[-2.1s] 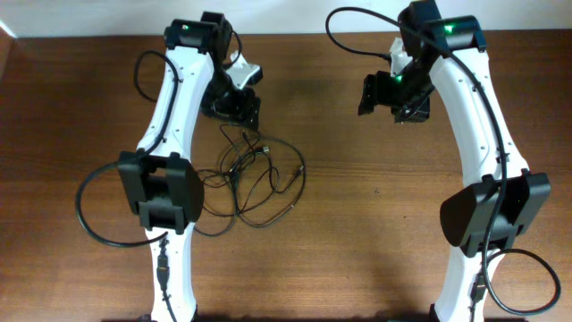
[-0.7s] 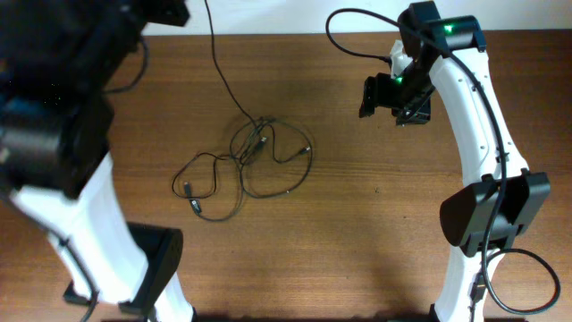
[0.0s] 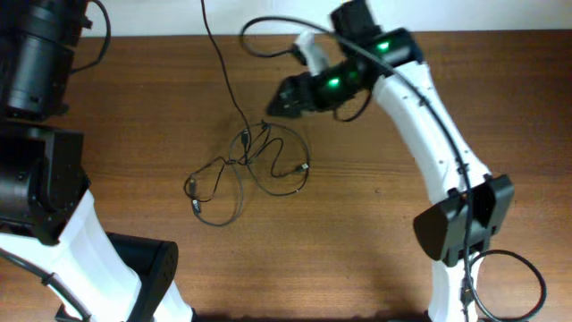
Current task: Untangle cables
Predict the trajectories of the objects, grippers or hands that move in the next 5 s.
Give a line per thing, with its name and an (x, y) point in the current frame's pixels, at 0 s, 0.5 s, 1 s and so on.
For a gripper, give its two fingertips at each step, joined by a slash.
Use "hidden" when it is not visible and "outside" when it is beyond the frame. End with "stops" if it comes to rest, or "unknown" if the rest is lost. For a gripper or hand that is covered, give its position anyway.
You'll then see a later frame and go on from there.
long thin black cable: (227, 129) (220, 127) (215, 129) (211, 131) (248, 127) (366, 89) (349, 94) (327, 108) (285, 157) (278, 171) (278, 176)
short kinked black cable: (245, 164) (238, 168) (232, 172) (227, 175) (241, 163) (390, 132) (379, 151) (365, 169) (338, 186) (333, 190) (333, 190)
thick black USB cable: (252, 173) (243, 177) (238, 182) (232, 186) (247, 174) (398, 139) (381, 160) (363, 177) (338, 179) (333, 179) (333, 179)
robot's left gripper: outside outside outside outside outside outside outside outside (178, 9)/(178, 9) (202, 77)/(220, 78) (196, 88)/(237, 98)
robot's right gripper: (270, 111)/(297, 106) (228, 118)/(253, 106) (222, 133)/(243, 119) (196, 134)/(204, 108) (261, 72)/(261, 72) (343, 51)/(343, 51) (359, 46)/(359, 46) (312, 86)/(312, 86) (282, 100)/(330, 100) (378, 83)/(423, 98) (396, 88)/(443, 100)

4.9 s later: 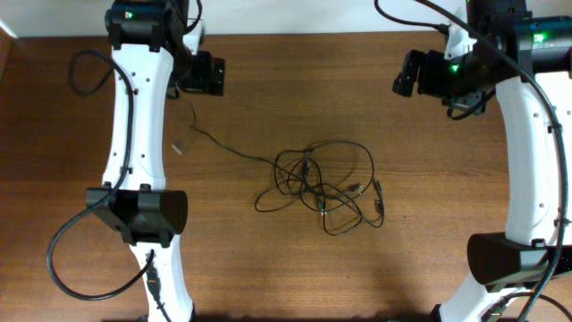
long thin black cable: (279, 175) (273, 177) (273, 177) (273, 177) (273, 177) (273, 177) (273, 164) (263, 110) (258, 113) (253, 117) (249, 122)
short kinked black cable: (333, 190) (333, 190) (333, 190) (333, 190) (333, 190) (334, 190) (326, 173) (292, 104) (299, 101) (298, 125) (297, 150)
thick black USB cable: (333, 179) (333, 179) (333, 179) (333, 179) (333, 179) (333, 179) (324, 164) (294, 109) (304, 111) (294, 122) (284, 133)
robot's left gripper: (173, 87)/(221, 90) (232, 89)/(256, 103) (262, 156)/(272, 159) (270, 166)/(283, 174) (280, 174)/(288, 182) (283, 178)/(290, 187) (286, 178)/(286, 178) (289, 61)/(289, 61) (280, 49)/(280, 49) (273, 36)/(273, 36) (269, 21)/(269, 21)
robot's right gripper: (396, 88)/(443, 100) (400, 93)/(448, 104) (400, 95)/(448, 105) (396, 98)/(443, 109) (396, 99)/(443, 109) (396, 99)/(443, 110) (396, 100)/(443, 110) (392, 98)/(439, 109) (362, 83)/(398, 91) (299, 53)/(325, 54) (290, 59)/(326, 67)

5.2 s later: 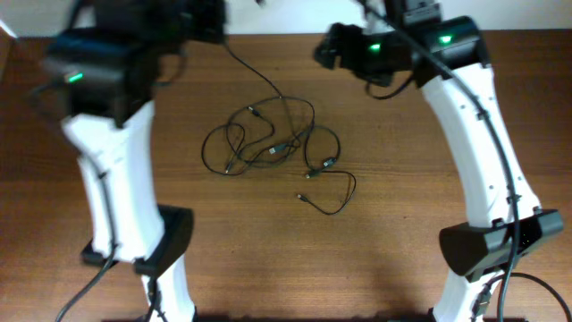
long thin black cable: (247, 123) (217, 125) (188, 126) (159, 127) (175, 177) (198, 197) (201, 197) (204, 199) (207, 202) (177, 159) (122, 178)
short kinked black cable: (297, 159) (293, 162) (290, 164) (286, 166) stops
robot's left gripper: outside outside outside outside (54, 71)/(54, 71) (165, 147)/(166, 147) (193, 146)/(210, 149) (202, 154)/(218, 161) (211, 156)/(212, 156) (161, 101)/(161, 101) outside
robot's right gripper: (318, 54)/(353, 68) (340, 68)/(375, 75) (274, 103)/(307, 90) (303, 89)/(340, 86) (328, 88)/(366, 90) (331, 89)/(370, 90) (333, 91)/(372, 92) (335, 94)/(374, 95) stops

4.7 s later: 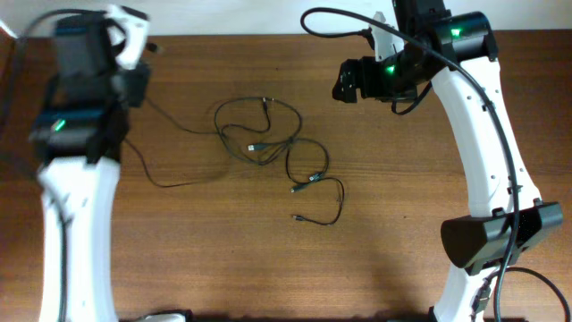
long thin black cable: (166, 145) (100, 194) (49, 212) (30, 166) (34, 161) (39, 160) stops
robot's left gripper: (115, 60)/(115, 60) outside outside outside outside/(19, 153) (5, 190)/(42, 157) outside/(47, 68) (125, 75)/(166, 70) (242, 106)/(275, 111) (280, 145)/(299, 153) (282, 150)/(292, 154)
robot's right gripper: (336, 94)/(375, 95) (336, 96)/(375, 96) (337, 98)/(376, 99) (337, 98)/(376, 99) (337, 102)/(377, 103) (338, 103)/(377, 103) (339, 103)/(379, 103) (413, 94)/(453, 106) (436, 97)/(476, 112) stops

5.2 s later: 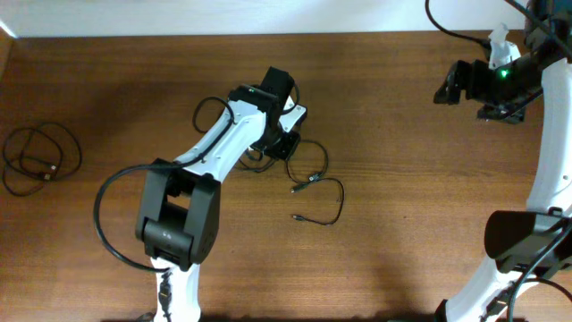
short kinked black cable: (284, 165) (284, 97) (279, 73) (240, 79) (89, 67) (55, 82) (54, 86) stops
thick black USB cable: (271, 140) (279, 122) (272, 137) stops
robot's left gripper: (284, 155)/(284, 155) (292, 43)/(292, 43) outside outside outside (0, 61)/(46, 45) (53, 77)/(92, 61) (120, 49)/(156, 42) (258, 88)/(280, 109) (282, 115)/(299, 136) (284, 136)/(296, 149)
robot's right gripper: (436, 100)/(476, 114) (436, 100)/(476, 114) (436, 100)/(476, 114) (421, 102)/(461, 112) stops

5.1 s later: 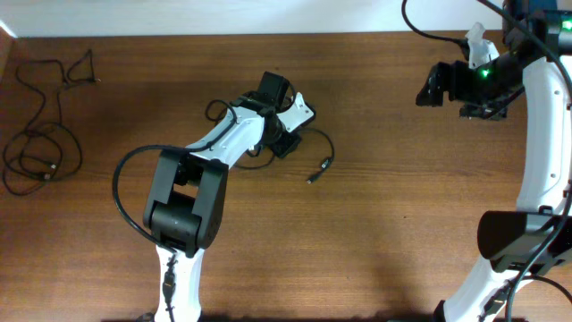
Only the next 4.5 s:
thick black USB cable: (272, 137) (232, 127) (193, 117) (161, 109) hidden hidden (34, 217) (38, 204) (45, 207) (43, 207)
robot's left gripper: (284, 138)/(295, 150) (286, 145)/(286, 145) (241, 74)/(241, 74) (46, 76)/(46, 76) outside outside outside outside (6, 236)/(7, 234) outside

